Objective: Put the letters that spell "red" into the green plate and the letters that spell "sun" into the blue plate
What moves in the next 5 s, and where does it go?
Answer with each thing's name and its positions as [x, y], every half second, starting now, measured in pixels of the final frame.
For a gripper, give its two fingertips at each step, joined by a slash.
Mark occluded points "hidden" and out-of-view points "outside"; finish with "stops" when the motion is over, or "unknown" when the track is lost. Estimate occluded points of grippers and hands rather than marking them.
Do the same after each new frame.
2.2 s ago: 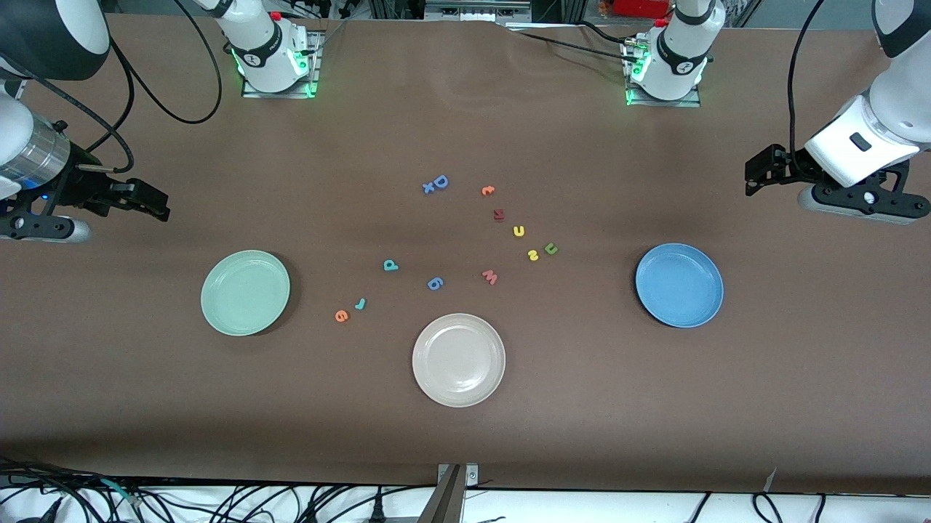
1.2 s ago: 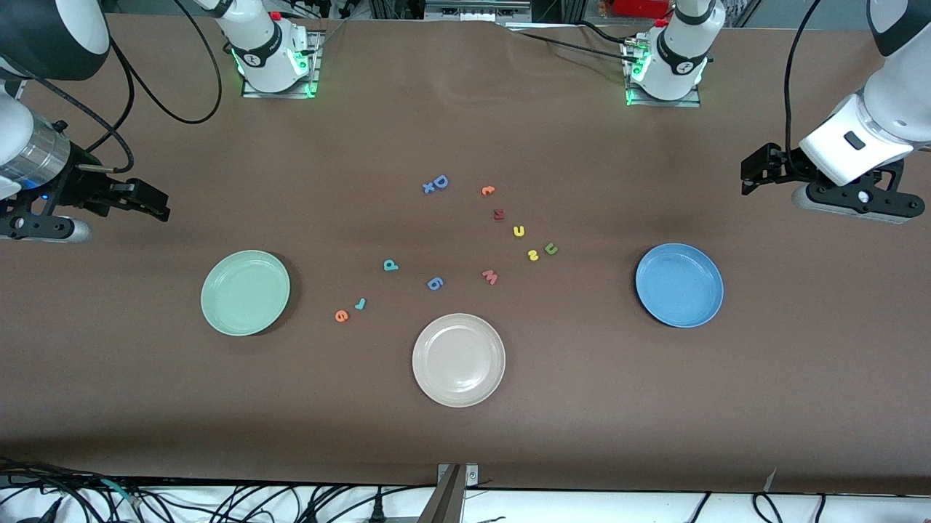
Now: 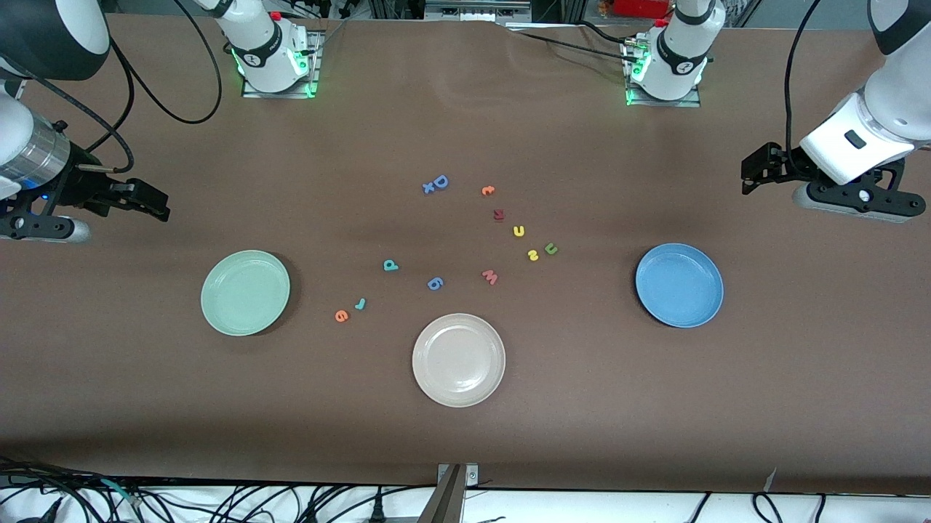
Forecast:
robot's left gripper: [745, 189]/[803, 199] [745, 189]/[803, 199] [745, 189]/[803, 199] [744, 187]/[803, 197] [744, 186]/[803, 196] [744, 186]/[803, 196] [744, 186]/[802, 196] [744, 186]/[802, 196] [728, 181]/[785, 192] [661, 189]/[710, 205] [568, 206]/[610, 224]
robot's right gripper: [110, 212]/[165, 217] [110, 212]/[165, 217] [110, 212]/[165, 217] [110, 212]/[165, 217] [110, 212]/[165, 217] [110, 212]/[165, 217] [110, 212]/[165, 217] [110, 212]/[165, 217] [110, 212]/[165, 217] [110, 212]/[165, 217] [148, 231]/[199, 234]

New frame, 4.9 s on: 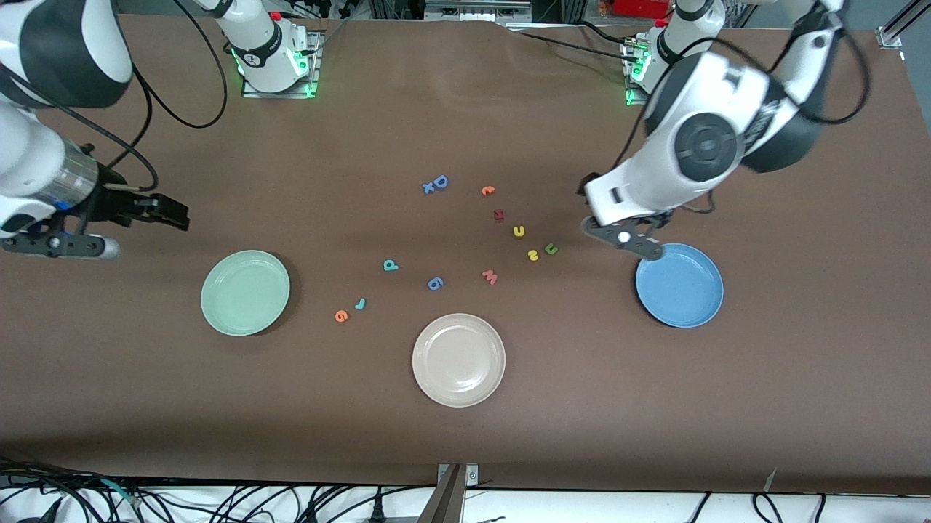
robot's left gripper: [590, 200]/[634, 219] [537, 217]/[575, 236] [540, 228]/[574, 247] [538, 235]/[570, 255] [539, 239]/[569, 260] [539, 239]/[565, 258] [547, 249]/[556, 255] [558, 246]/[566, 252] [616, 267]/[626, 273] [668, 281]/[678, 287] [678, 286]/[687, 292]
robot's right gripper: [132, 222]/[184, 226] [202, 253]/[249, 256] [266, 287]/[309, 293] [302, 305]/[341, 315] [312, 310]/[349, 322] [318, 314]/[354, 325] [321, 314]/[356, 325] [326, 312]/[353, 321] [330, 314]/[348, 320] [333, 316]/[344, 319] [330, 312]/[341, 316]

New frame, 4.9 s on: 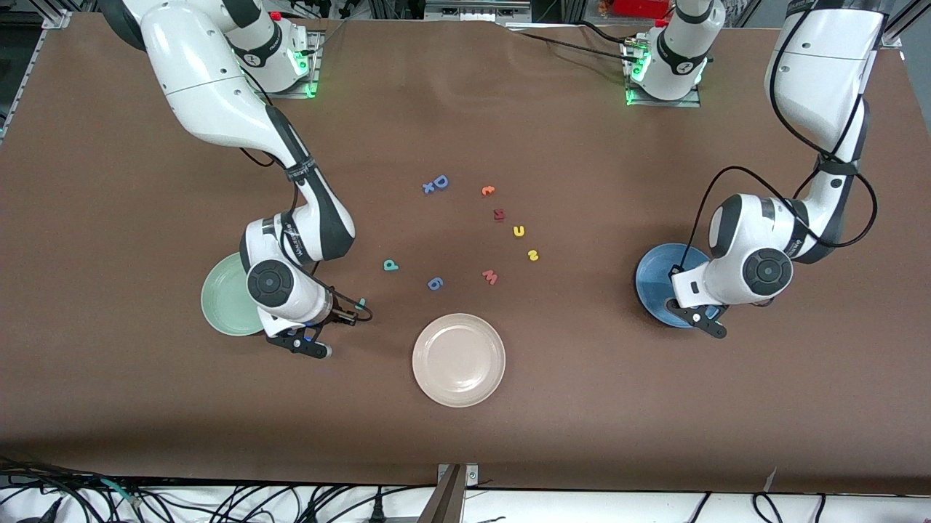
robot's left gripper: [678, 286]/[688, 292] [676, 285]/[689, 292] [662, 277]/[696, 298] [585, 252]/[624, 266] [533, 238]/[572, 242] [510, 249]/[547, 248] [515, 256]/[549, 253] [517, 256]/[541, 254] [525, 257]/[533, 256] [545, 259]/[555, 258] [605, 278]/[615, 279]
robot's right gripper: [331, 313]/[342, 316] [307, 313]/[319, 316] [247, 315]/[261, 317] [228, 309]/[246, 311] [228, 306]/[269, 311] [254, 302]/[294, 311] [302, 304]/[341, 315] [315, 310]/[351, 322] [330, 309]/[365, 323] [338, 302]/[371, 317] [349, 304]/[369, 313]

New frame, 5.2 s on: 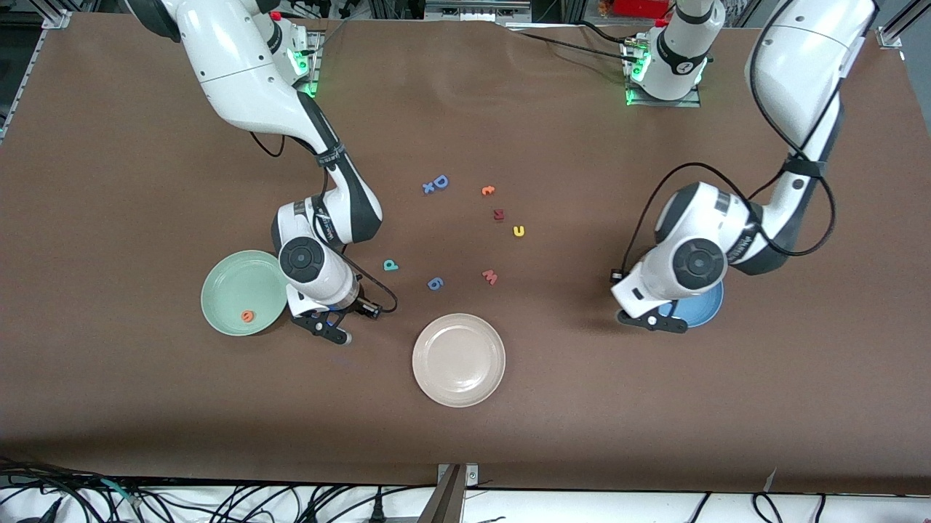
robot's left gripper: [626, 283]/[636, 285] [656, 285]/[665, 286] [653, 282]/[669, 285] [635, 280]/[674, 289] [584, 253]/[623, 265] [535, 226]/[574, 233] [503, 220]/[540, 225] [498, 222]/[533, 227] [501, 225]/[527, 228] [507, 226]/[518, 226] [513, 227]/[523, 227]
robot's right gripper: [351, 303]/[371, 312] [356, 302]/[364, 306] [353, 297]/[359, 300] [303, 296]/[311, 298] [252, 290]/[259, 291] [236, 287]/[243, 288] [228, 285]/[249, 286] [253, 281]/[292, 287] [307, 274]/[344, 285] [349, 271]/[383, 284] [363, 265]/[396, 279]

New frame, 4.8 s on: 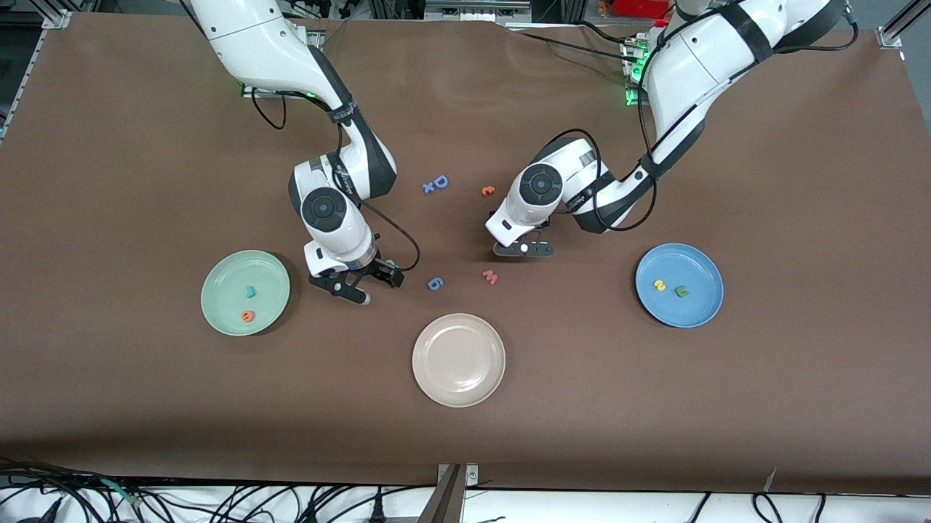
robot's left gripper: [507, 226]/[518, 226] [529, 233]/[540, 233] [582, 259]/[593, 260] [658, 265]/[669, 267] [675, 258]/[686, 259] [666, 255]/[684, 258] [659, 262]/[697, 267] [673, 246]/[719, 254] [706, 233]/[760, 241] [742, 203]/[802, 207] [751, 196]/[811, 198]
robot's right gripper: [358, 268]/[392, 282] [368, 262]/[401, 277] [373, 262]/[403, 276] [383, 266]/[398, 273] [387, 265]/[399, 272] [387, 265]/[399, 272] [388, 266]/[401, 272] [383, 267]/[396, 273] [323, 277]/[339, 281] [257, 282]/[273, 284] [225, 285]/[244, 286]

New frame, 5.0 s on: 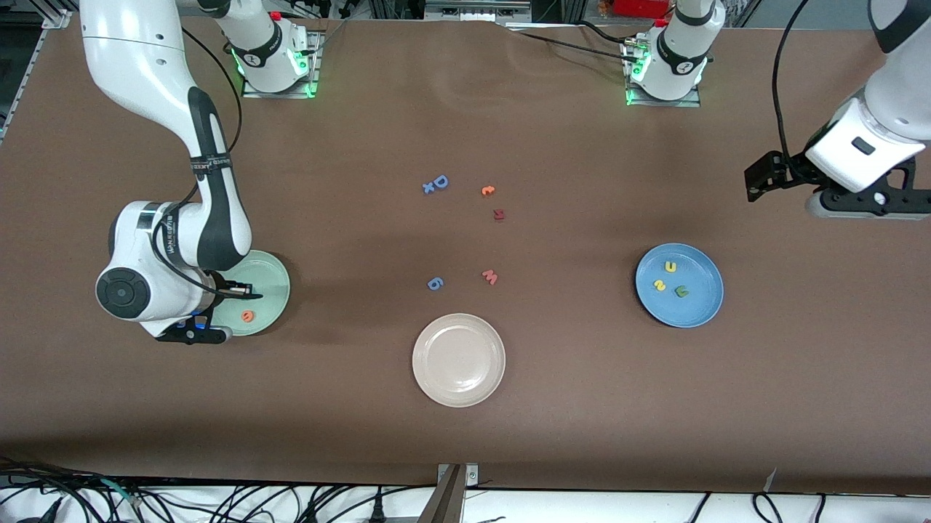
robot's left gripper: [750, 195]/[810, 197] [758, 186]/[819, 190] [773, 189]/[834, 192] [770, 188]/[830, 192] [770, 188]/[830, 191] [761, 180]/[818, 184] [763, 180]/[821, 184] [769, 173]/[829, 179] stops
robot's right gripper: [225, 285]/[245, 286] [214, 284]/[256, 287] [209, 275]/[252, 277] [202, 262]/[246, 264] [189, 247]/[236, 246] [163, 212]/[212, 212] [152, 181]/[203, 183] [133, 167]/[186, 169] [111, 172]/[165, 176] [108, 177]/[162, 182] [107, 181]/[162, 186]

